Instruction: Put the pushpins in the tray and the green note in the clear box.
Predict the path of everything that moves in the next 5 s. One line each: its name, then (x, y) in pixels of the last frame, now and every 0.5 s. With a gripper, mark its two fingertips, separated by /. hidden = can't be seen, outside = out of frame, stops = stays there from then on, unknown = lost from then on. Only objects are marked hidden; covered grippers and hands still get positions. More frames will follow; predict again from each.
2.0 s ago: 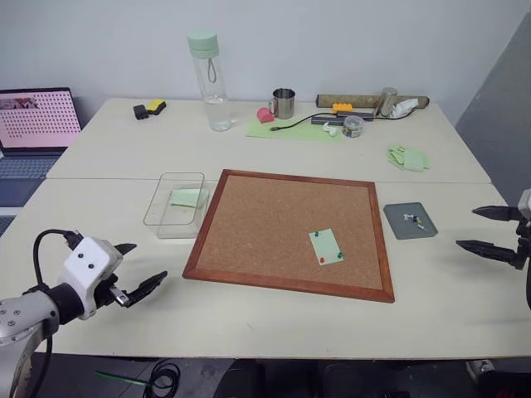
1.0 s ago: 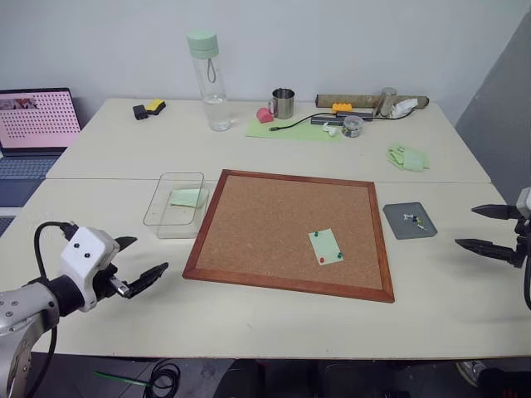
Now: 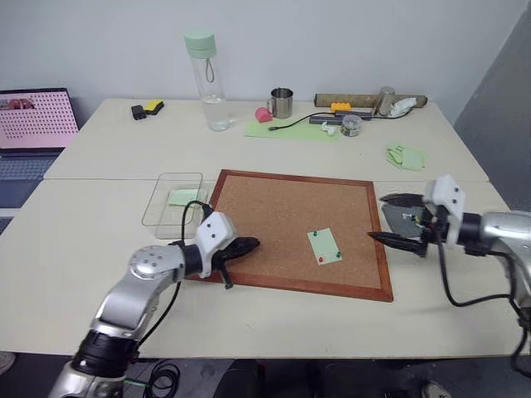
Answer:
green pushpin: (316, 234) (316, 234) (316, 234) (317, 231) (320, 220) (352, 215) (391, 221) (406, 222) stops
right gripper: (379, 199)/(367, 234) (324, 208)/(317, 239) (315, 221)/(313, 239) (314, 228)/(313, 231) (317, 216)/(316, 220) (350, 211)/(348, 215) (390, 214)/(387, 220) (414, 203)/(402, 224) (417, 204)/(402, 228) (390, 215)/(377, 240) (363, 226)/(353, 252)

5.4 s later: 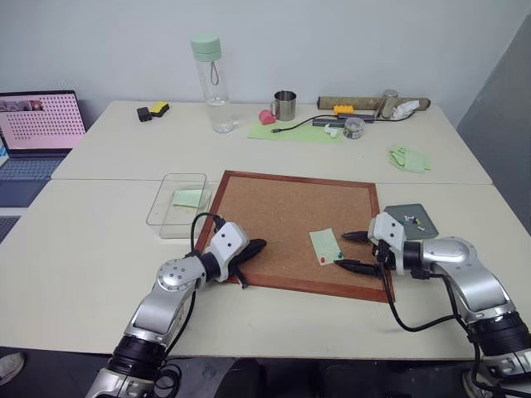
green pushpin: (339, 255) (340, 251) (340, 246) (396, 225) (400, 221) hidden (400, 221) (400, 221) (400, 221) (400, 221) hidden
red pushpin: (322, 260) (322, 260) (322, 260) (322, 260) (322, 260) (322, 260) (322, 260) (322, 261) (320, 258) (321, 246) (322, 239)
left gripper: (265, 240)/(267, 243) (264, 240)/(266, 243) (264, 240)/(266, 243) (263, 241)/(265, 244) (263, 241)/(265, 244) (263, 241)/(265, 244) (264, 241)/(265, 244) (263, 241)/(265, 244) (263, 242)/(265, 244) (265, 240)/(267, 245) (274, 232)/(282, 253)
right gripper: (341, 235)/(334, 262) (339, 241)/(335, 255) (339, 241)/(337, 246) (395, 221)/(393, 224) (416, 212)/(406, 224) (348, 231)/(343, 263) (325, 241)/(319, 264) (318, 252)/(316, 261) (318, 255)/(317, 258) (319, 242)/(318, 246) (319, 235)/(319, 239)

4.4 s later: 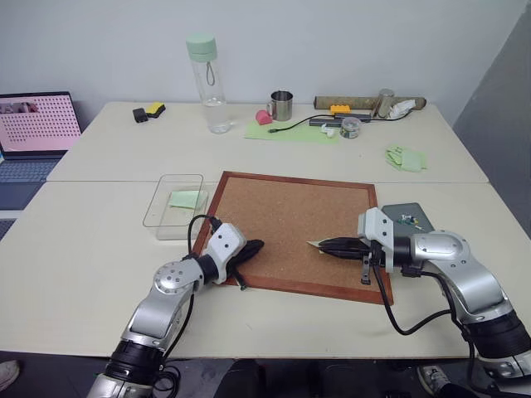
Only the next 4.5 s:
green paper note: (324, 245) (324, 239) (324, 237) (324, 238) (324, 239) (316, 230) (302, 216) (280, 202) (177, 172) (190, 201)
red pushpin: (321, 247) (322, 240) (320, 237) (319, 237) (321, 225) (360, 216) (408, 221) (400, 230) (410, 236) (407, 235)
left gripper: (263, 241)/(265, 244) (272, 234)/(279, 251) (301, 226)/(307, 249) (320, 230)/(321, 242) (323, 239)/(324, 243) (317, 234)/(319, 236) (304, 220)/(305, 222) (281, 209)/(284, 211) (178, 175)/(182, 177) (158, 181)/(187, 185)
right gripper: (319, 244)/(318, 247) (319, 237)/(319, 241) (317, 234)/(317, 238) (316, 234)/(316, 238) (318, 222)/(318, 226) (358, 213)/(357, 217) (410, 216)/(406, 221) (412, 192)/(397, 214) (359, 150)/(352, 184) (356, 159)/(348, 192)

